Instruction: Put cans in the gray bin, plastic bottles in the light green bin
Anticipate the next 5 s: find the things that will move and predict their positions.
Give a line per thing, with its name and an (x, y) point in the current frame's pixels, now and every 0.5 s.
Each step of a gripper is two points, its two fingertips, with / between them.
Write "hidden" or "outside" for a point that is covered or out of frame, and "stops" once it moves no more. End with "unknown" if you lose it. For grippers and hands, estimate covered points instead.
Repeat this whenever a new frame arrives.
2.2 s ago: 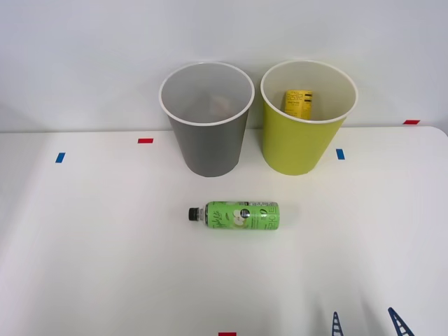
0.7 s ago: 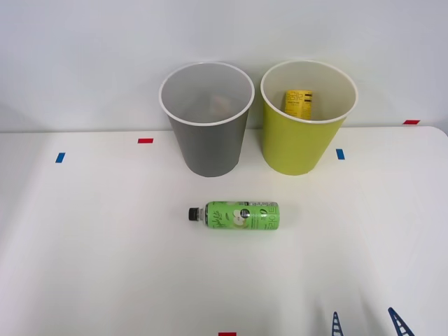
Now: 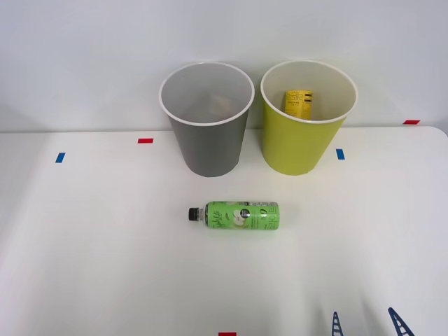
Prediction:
robot's right gripper: (339, 316)/(389, 312) (339, 316)/(389, 312) (338, 313)/(385, 301) (312, 287)/(353, 264) (271, 253)/(308, 229) (250, 228)/(279, 200) (244, 234)/(267, 199) (242, 243)/(253, 203) (242, 245)/(245, 207) (230, 236)/(231, 201) (223, 239)/(222, 205)

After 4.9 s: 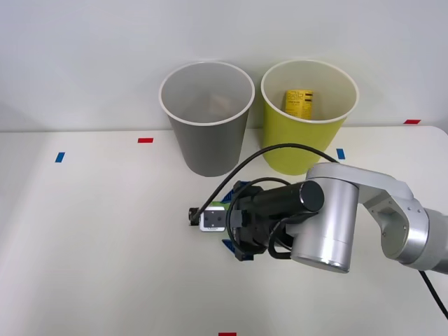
green-label plastic bottle: (236, 215) (236, 215) (236, 215) (236, 216) (237, 225) (237, 227) (239, 219) (238, 204) (226, 180) (213, 146) (217, 95)
robot's right gripper: (225, 239)/(224, 205) (227, 228)/(224, 195) (235, 231)/(231, 199) (233, 235)/(229, 204) (228, 242)/(225, 211) (218, 237)/(216, 218) (221, 222)/(221, 213) (215, 199)/(217, 190) (201, 170)/(207, 161) (185, 128)/(193, 121) (190, 72)/(200, 67)

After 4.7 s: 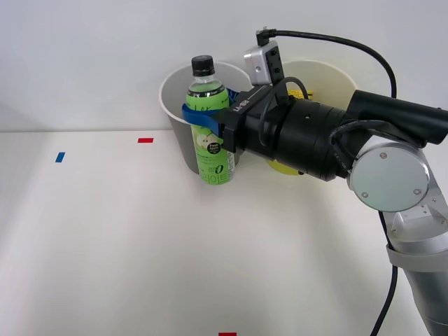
green-label plastic bottle: (211, 124) (223, 70) (261, 21) (302, 5) (311, 3) (313, 11) (313, 27) (300, 54) (293, 99) (290, 118) (290, 118)
yellow-label plastic bottle: (296, 120) hidden (296, 120) (296, 120) (296, 120) (296, 120) (296, 120) (296, 120) (311, 120) (317, 120) (317, 121)
robot's right gripper: (186, 103)/(195, 97) (201, 36)/(212, 33) outside outside outside outside outside outside outside (319, 69)/(366, 56) (348, 134)/(397, 121)

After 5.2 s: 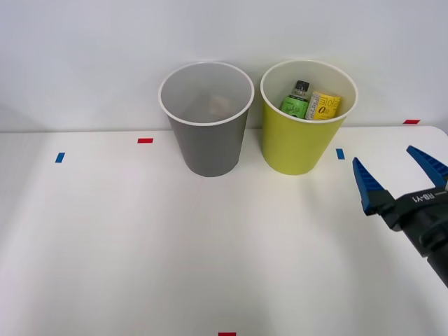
robot's right gripper: (359, 161)/(408, 151) (375, 206)/(425, 204) (366, 220)/(418, 218) (353, 224)/(405, 223) (331, 254)/(381, 241) (325, 274)/(375, 261) (320, 285)/(370, 273) (322, 290)/(371, 279) stops

